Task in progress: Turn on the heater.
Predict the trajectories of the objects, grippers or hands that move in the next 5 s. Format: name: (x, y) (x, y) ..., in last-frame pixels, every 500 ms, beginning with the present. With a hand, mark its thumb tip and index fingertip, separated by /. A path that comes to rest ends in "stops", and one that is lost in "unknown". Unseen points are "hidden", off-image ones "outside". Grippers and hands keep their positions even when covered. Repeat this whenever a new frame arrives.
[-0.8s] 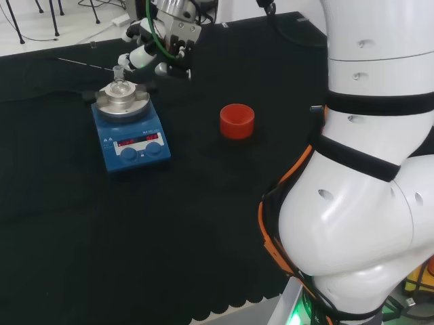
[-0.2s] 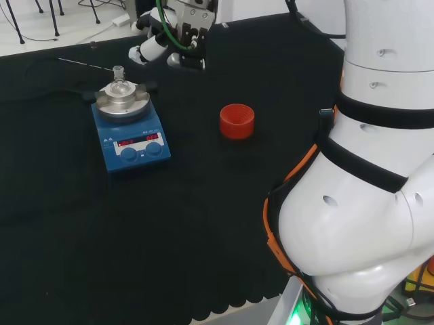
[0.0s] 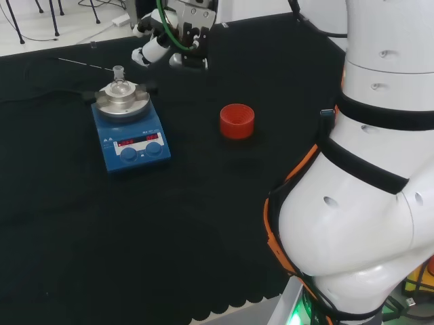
white and black robot hand: (137, 58)/(136, 31) (143, 62)/(136, 33) (143, 75)/(129, 47) (143, 87)/(122, 61) (145, 94)/(117, 73) (146, 105)/(116, 88) (150, 118)/(120, 104) (148, 128)/(119, 116) (150, 137)/(121, 126) (154, 144)/(125, 134) (155, 147)/(127, 139)

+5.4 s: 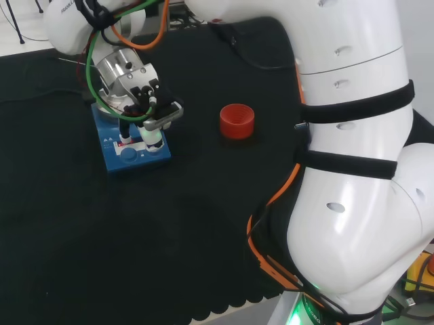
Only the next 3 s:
white and black robot hand: (154, 149)/(125, 142) (154, 152)/(126, 145) (155, 154)/(128, 147) (156, 155)/(130, 149) (156, 154)/(130, 148) (155, 151)/(129, 145) (155, 140)/(128, 133)

